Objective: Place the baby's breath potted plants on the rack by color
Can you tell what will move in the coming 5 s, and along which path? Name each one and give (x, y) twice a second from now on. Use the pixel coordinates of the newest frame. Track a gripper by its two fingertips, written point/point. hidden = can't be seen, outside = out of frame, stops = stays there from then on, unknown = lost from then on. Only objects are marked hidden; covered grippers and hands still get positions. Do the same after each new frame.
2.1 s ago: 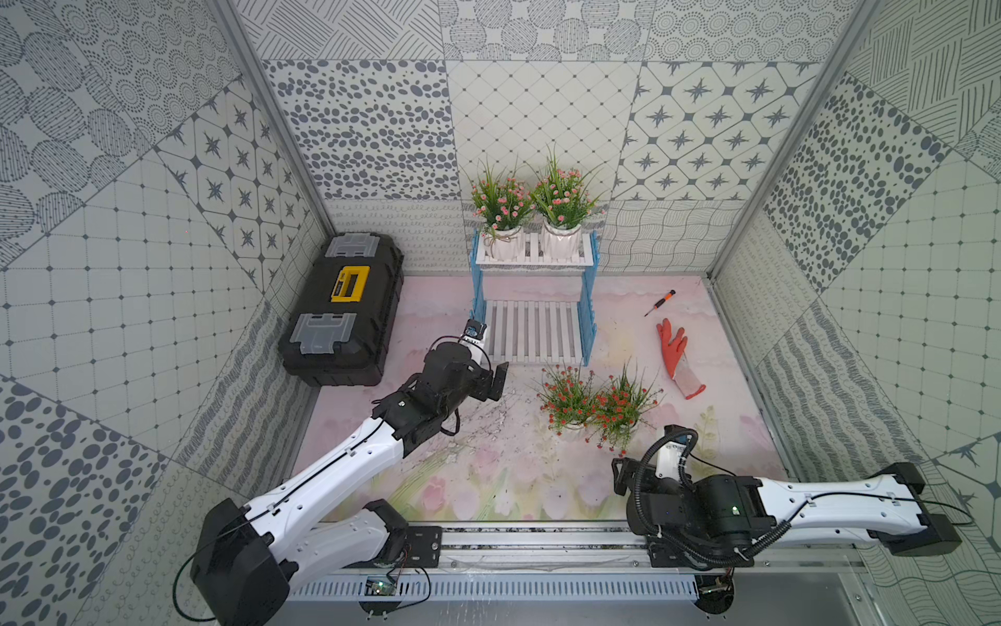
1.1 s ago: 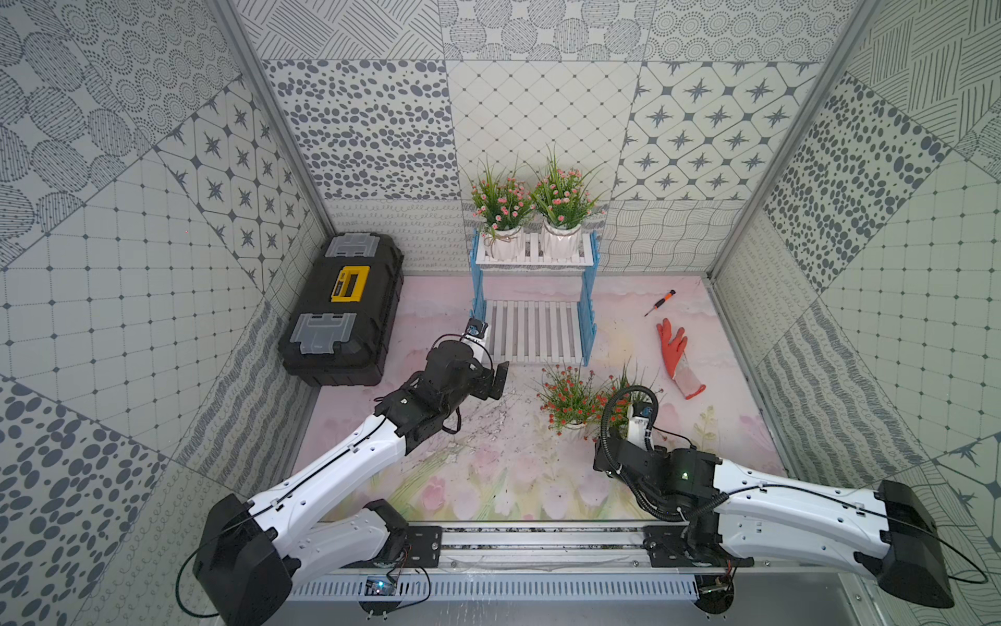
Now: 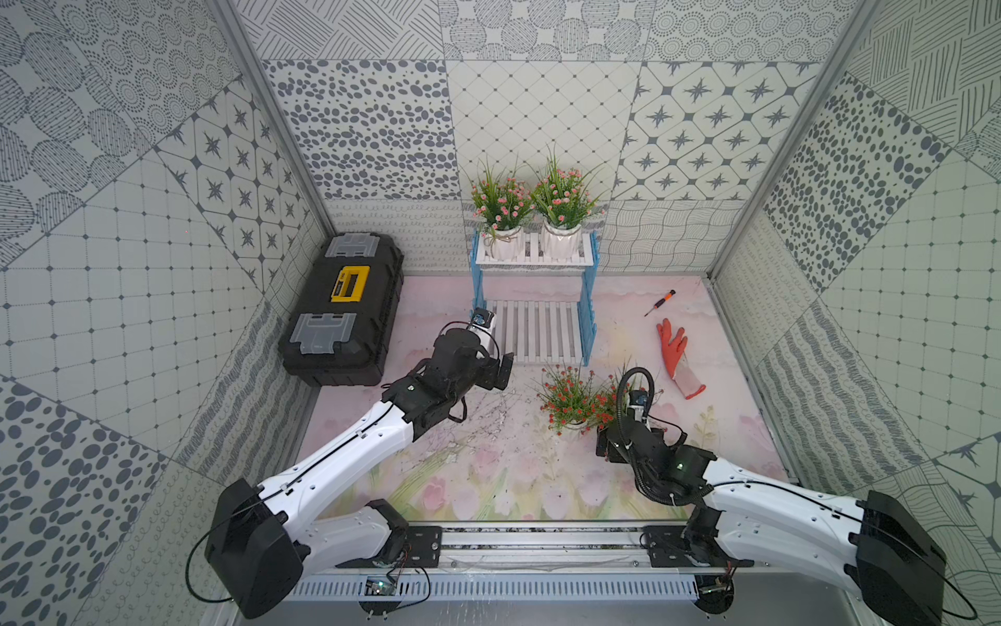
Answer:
red-flowered potted plant: (621, 412) (614, 404) (612, 402) (616, 404) (613, 373) (565, 329) (519, 318) (509, 320) (504, 314) (500, 308) (497, 304)
robot's left gripper: (472, 340)/(512, 355) (472, 340)/(511, 355) (472, 338)/(512, 353) (470, 339)/(510, 353) (465, 340)/(505, 354) (452, 343)/(495, 354) (430, 348)/(475, 355) (420, 352)/(466, 358) stops
robot's right gripper: (599, 428)/(639, 431) (594, 415)/(632, 419) (595, 411)/(631, 415) (599, 415)/(636, 418) (595, 386)/(634, 385) (550, 338)/(588, 332) (504, 331)/(538, 324) (496, 339)/(528, 332) (496, 322)/(526, 318) (487, 318)/(517, 314) (485, 319)/(515, 314)

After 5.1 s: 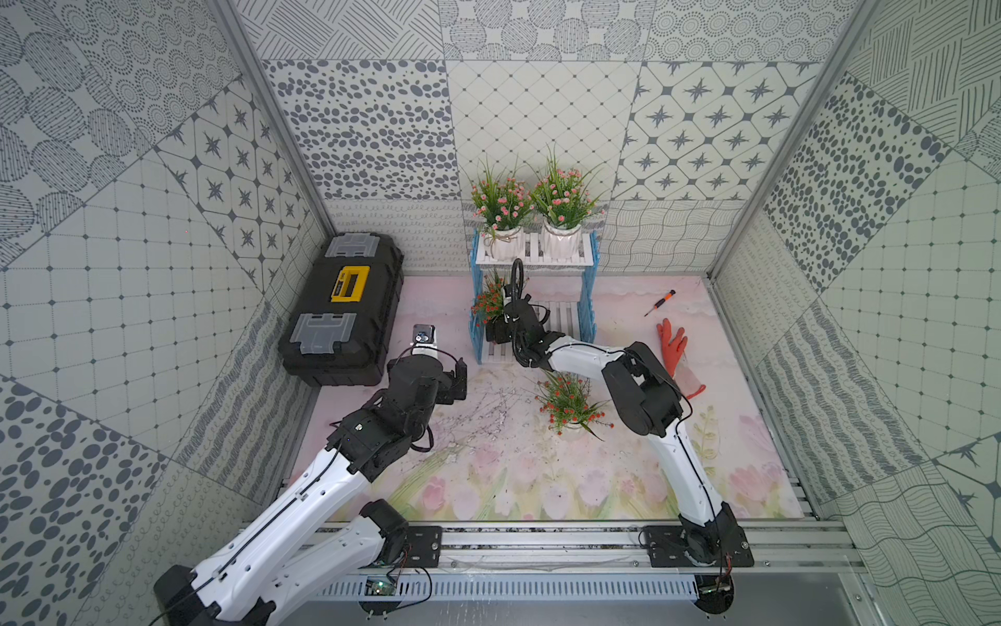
red-flowered potted plant: (569, 402) (569, 402) (569, 402) (569, 402) (569, 402) (569, 402) (569, 402) (567, 401) (561, 398) (552, 392) (551, 390)
robot's left gripper: (414, 357)/(460, 361) (412, 357)/(459, 360) (413, 357)/(459, 360) (414, 348)/(461, 353) (426, 337)/(471, 346) (432, 330)/(477, 341) (435, 334)/(479, 345) stops
robot's right gripper: (485, 319)/(515, 314) (485, 324)/(516, 318) (487, 318)/(518, 312) (507, 317)/(542, 310) (568, 348)/(606, 339) (577, 423)/(610, 404) (572, 458)/(604, 438) (557, 440)/(589, 422) (552, 432)/(585, 414) (544, 417)/(576, 399) (546, 414)/(575, 398)

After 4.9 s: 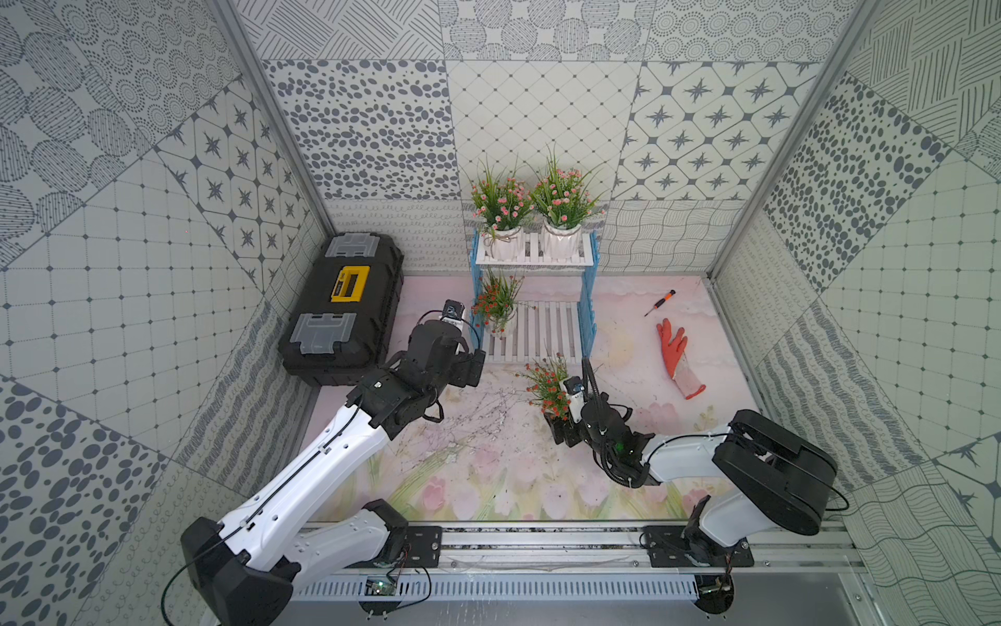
red-flowered potted plant: (551, 390) (549, 374) (544, 341) (539, 318) (541, 309) (538, 305) (538, 305) (541, 305) stops
robot's left gripper: (433, 339)/(477, 352) (432, 340)/(476, 353) (431, 342)/(475, 354) (426, 344)/(471, 354) (424, 344)/(469, 353) (427, 345)/(472, 354) (426, 345)/(471, 354) (426, 347)/(472, 355) (430, 349)/(475, 357) (427, 349)/(471, 354) (405, 354)/(445, 353)
robot's right gripper: (546, 414)/(575, 398) (547, 410)/(576, 392) (535, 368)/(565, 351) (529, 339)/(557, 326) (534, 331)/(562, 321) (533, 326)/(561, 317) (533, 326)/(561, 317) (535, 330)/(565, 322) (536, 339)/(569, 328) (568, 338)/(607, 329) (614, 335)/(652, 334)

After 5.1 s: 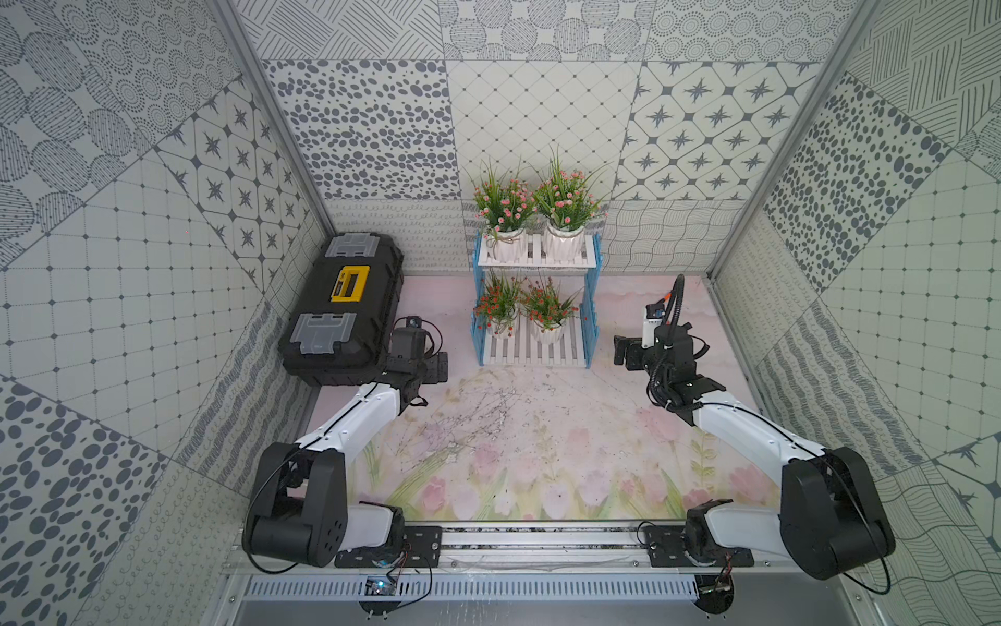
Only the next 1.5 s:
robot's left gripper: (402, 361)/(441, 361) (391, 378)/(428, 376) (395, 367)/(431, 366) unknown
robot's right gripper: (616, 337)/(653, 336) (644, 348)/(682, 350) (635, 358)/(670, 358) unknown

